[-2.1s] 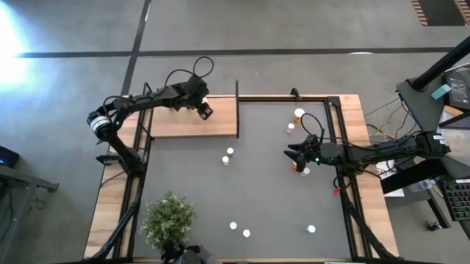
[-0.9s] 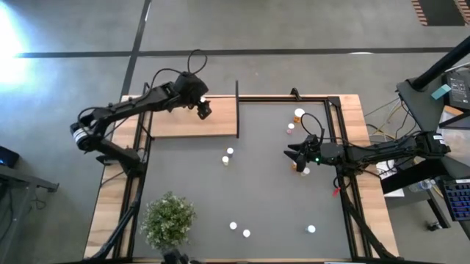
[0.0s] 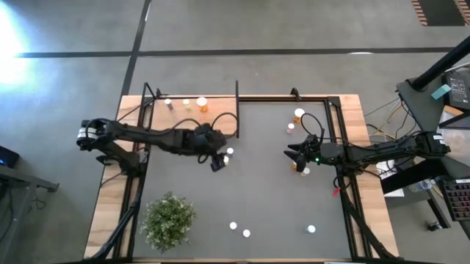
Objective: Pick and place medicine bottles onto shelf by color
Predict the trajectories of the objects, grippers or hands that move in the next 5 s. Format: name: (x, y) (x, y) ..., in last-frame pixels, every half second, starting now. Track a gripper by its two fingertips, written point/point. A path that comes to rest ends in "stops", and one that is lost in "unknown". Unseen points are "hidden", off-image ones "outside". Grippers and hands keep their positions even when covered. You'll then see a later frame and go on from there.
robot's left gripper: (222, 141)/(227, 152) (221, 152)/(230, 160) (222, 154)/(231, 162) (223, 155)/(229, 161) (225, 156)/(229, 159) (225, 151)/(229, 154) (203, 130)/(207, 133) (187, 121)/(191, 123) (184, 113)/(188, 115) stops

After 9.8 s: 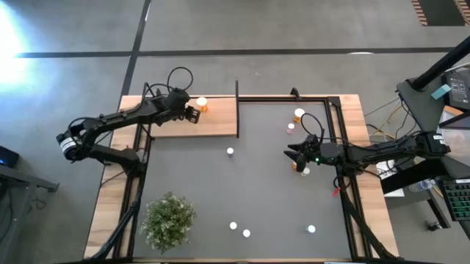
robot's left gripper: (183, 106)/(191, 109) (201, 110)/(208, 116) (220, 133)/(227, 140) (225, 142)/(234, 149) (227, 146)/(236, 152) (228, 148)/(235, 153) (230, 150)/(234, 152) (216, 135)/(220, 138) (181, 124)/(185, 127) (171, 122)/(176, 123) (174, 116)/(178, 118)

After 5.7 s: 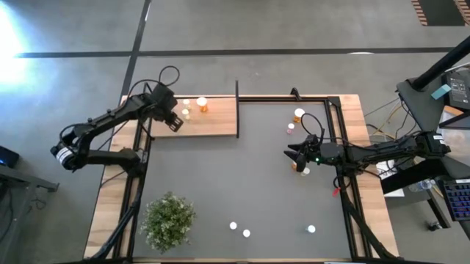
robot's left gripper: (171, 115)/(174, 118) (174, 114)/(176, 117) (173, 112)/(175, 115) (172, 112)/(174, 115) (170, 112)/(173, 116) (168, 110)/(172, 114) (168, 105)/(173, 110) (168, 100)/(173, 105) (190, 108)/(194, 115) (219, 127)/(221, 135) (246, 168)/(247, 177)

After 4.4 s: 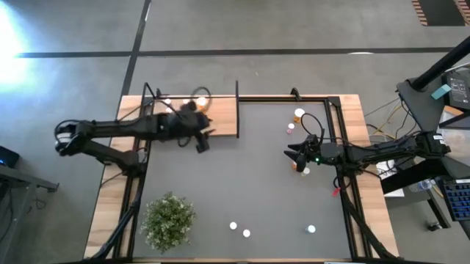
robot's left gripper: (212, 121)/(215, 129) (243, 160)/(245, 169) (251, 190)/(251, 199) (249, 210)/(248, 220) (237, 219)/(234, 233) (236, 218)/(234, 231) (236, 222)/(235, 229) (242, 204)/(241, 211) (235, 157)/(236, 163) (224, 118)/(227, 123) (221, 104)/(225, 108)

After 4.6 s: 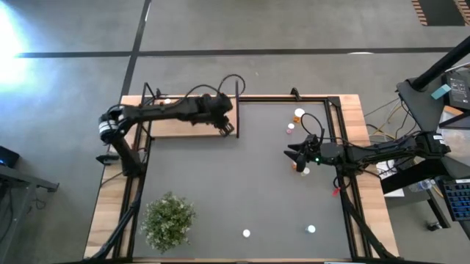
robot's left gripper: (222, 114)/(226, 118) (221, 102)/(224, 106) (221, 101)/(224, 105) (220, 102)/(223, 106) (219, 102)/(223, 106) (219, 100)/(224, 105) (220, 91)/(225, 96) (220, 81)/(225, 87) (224, 80)/(229, 86) (238, 80)/(244, 87) (248, 91)/(252, 99)
robot's right gripper: (283, 151)/(286, 146) (283, 151)/(286, 146) (283, 151)/(286, 146) (283, 151)/(286, 146) (283, 151)/(286, 146) (283, 151)/(286, 146) (283, 151)/(286, 146) (283, 151)/(286, 146) (283, 151)/(286, 146) (290, 131)/(295, 128) (292, 124)/(295, 121)

